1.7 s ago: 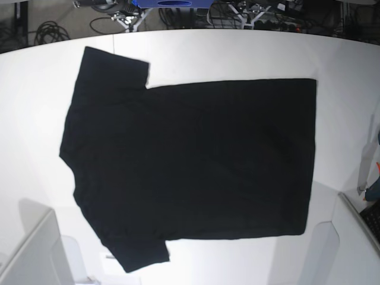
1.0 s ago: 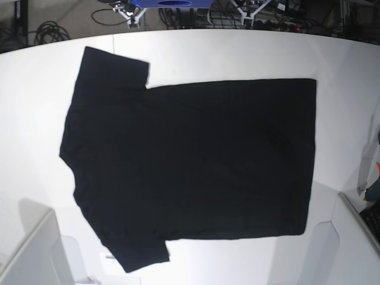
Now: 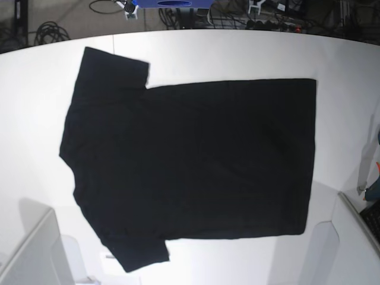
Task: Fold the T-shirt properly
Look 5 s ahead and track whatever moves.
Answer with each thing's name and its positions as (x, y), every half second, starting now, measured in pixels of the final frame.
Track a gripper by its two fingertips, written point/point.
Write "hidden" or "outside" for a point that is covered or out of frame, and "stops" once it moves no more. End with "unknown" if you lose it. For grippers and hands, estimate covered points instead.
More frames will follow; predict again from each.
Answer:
black T-shirt: (184, 159) (184, 159) (184, 159) (184, 159) (184, 159) (184, 159) (184, 159) (184, 135) (185, 126) (188, 145) (188, 156)
robot's left gripper: outside outside (308, 50)/(308, 50) (351, 74)/(328, 77) (343, 67)/(323, 69) (320, 84)/(302, 86) (303, 93)/(302, 93) (308, 64)/(307, 64) (304, 58)/(303, 58) (311, 96)/(310, 96) (315, 120)/(314, 121)
robot's right gripper: outside outside (64, 74)/(63, 74) (66, 87)/(53, 82) (79, 87)/(66, 83) (91, 86)/(90, 86) (91, 84)/(90, 84) (83, 57)/(83, 57) (78, 71)/(77, 71) (75, 122)/(75, 122) (93, 155)/(93, 154)

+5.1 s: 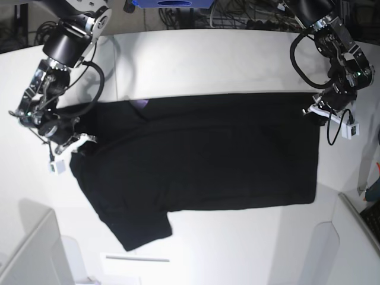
black T-shirt: (188, 157) (188, 159) (188, 159) (188, 159) (188, 154) (190, 133) (191, 111) (198, 99) (202, 97) stops
robot's left gripper: (315, 123)/(315, 123) (308, 134)/(307, 134) (344, 128)/(320, 141) (326, 90)/(309, 99) (313, 106)/(305, 110) (315, 84)/(314, 84) (320, 57)/(318, 58) (321, 55)/(319, 56) (364, 70)/(344, 77) (359, 86)/(359, 86) (371, 85)/(356, 90)
robot's right gripper: (90, 156)/(89, 156) (90, 161)/(90, 161) (67, 153)/(57, 148) (80, 113)/(70, 103) (71, 122)/(64, 113) (65, 101)/(65, 100) (64, 63)/(63, 63) (65, 57)/(64, 56) (47, 77)/(38, 69) (98, 181)/(88, 176) (120, 182)/(109, 180)

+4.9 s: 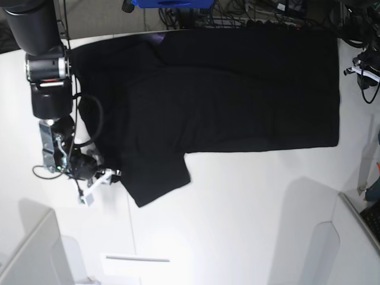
black T-shirt: (202, 97) (202, 97) (202, 97) (202, 97) (201, 97) (200, 94) (198, 78) (199, 69) (201, 68) (204, 66) (199, 79)
robot's left gripper: (368, 85)/(361, 87) (362, 106)/(347, 113) (350, 136)/(334, 143) (338, 144)/(322, 149) (330, 148)/(329, 148) (339, 132)/(339, 132) (338, 100)/(338, 100) (339, 81)/(339, 81) (339, 76)/(338, 76) (348, 87)/(327, 85) (321, 65)/(321, 65)
robot's right gripper: (116, 183)/(104, 180) (120, 180)/(116, 179) (119, 178)/(118, 178) (121, 180)/(120, 180) (113, 184)/(112, 184) (92, 175)/(92, 174) (69, 132)/(69, 132) (74, 88)/(74, 88) (78, 75)/(78, 75) (68, 82)/(60, 80) (97, 87)/(97, 87)

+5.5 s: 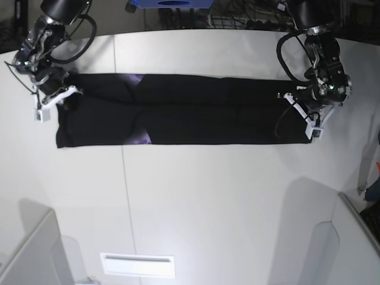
black T-shirt: (183, 110) (181, 106) (181, 106) (186, 103) (192, 100) (196, 100) (198, 100) (198, 100) (198, 100) (204, 99) (211, 98)
robot's left gripper: (296, 109)/(296, 109) (312, 127)/(311, 127) (335, 112)/(314, 118) (309, 115)/(309, 115) (321, 125)/(321, 125) (329, 118)/(329, 118) (324, 98)/(323, 98) (331, 100)/(319, 102) (339, 97)/(317, 104) (325, 103)/(312, 108) (334, 104)/(332, 104)
robot's right gripper: (72, 108)/(71, 108) (74, 103)/(74, 103) (87, 112)/(87, 112) (92, 110)/(92, 110) (93, 106)/(93, 106) stops

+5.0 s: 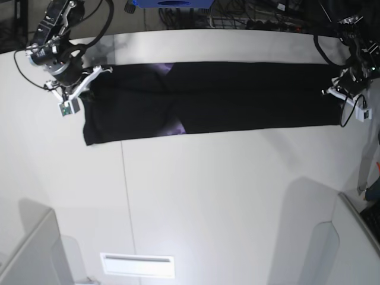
black T-shirt: (211, 98) (200, 98) (190, 99) (185, 99) (185, 99) (185, 99) (185, 99) (185, 99) (184, 99) (164, 103) (176, 102)
robot's left gripper: (334, 104)/(332, 104) (281, 106)/(279, 106) (231, 113)/(229, 113) (222, 108)/(220, 108) (222, 108)/(220, 108) (209, 109)/(186, 105) (303, 106)/(302, 106) (313, 89)/(312, 89) (289, 96)/(289, 96) (256, 98)/(256, 98) (230, 101)/(230, 101)
robot's right gripper: (93, 104)/(93, 104) (93, 105)/(93, 105) (93, 105)/(93, 105) (93, 105)/(93, 105) (93, 105)/(93, 105) (93, 106)/(93, 106) (100, 124)/(79, 127) (108, 119)/(91, 118) (113, 115)/(108, 115) (91, 119)/(89, 119) (139, 122)/(137, 123)

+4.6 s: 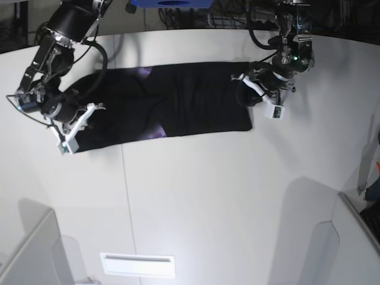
black T-shirt: (159, 104) (180, 102) (193, 100) (193, 100) (194, 100) (194, 100) (195, 99) (195, 98) (195, 98) (195, 97) (195, 93)
robot's left gripper: (245, 101)/(245, 101) (231, 100)/(231, 100) (233, 101)/(233, 101) (235, 103)/(235, 103) (266, 92)/(266, 92) (305, 79)/(305, 79) (310, 80)/(310, 80) (287, 94)/(287, 94) (251, 106)/(226, 105) (224, 98)/(218, 99) (221, 113)/(217, 111)
robot's right gripper: (96, 128)/(94, 128) (152, 118)/(149, 119) (196, 120)/(194, 120) (200, 119)/(197, 120) (201, 117)/(198, 117) (210, 116)/(194, 118) (258, 103)/(242, 111) (170, 135)/(170, 135) (153, 121)/(153, 121) (147, 123)/(147, 123) (98, 121)/(98, 121)

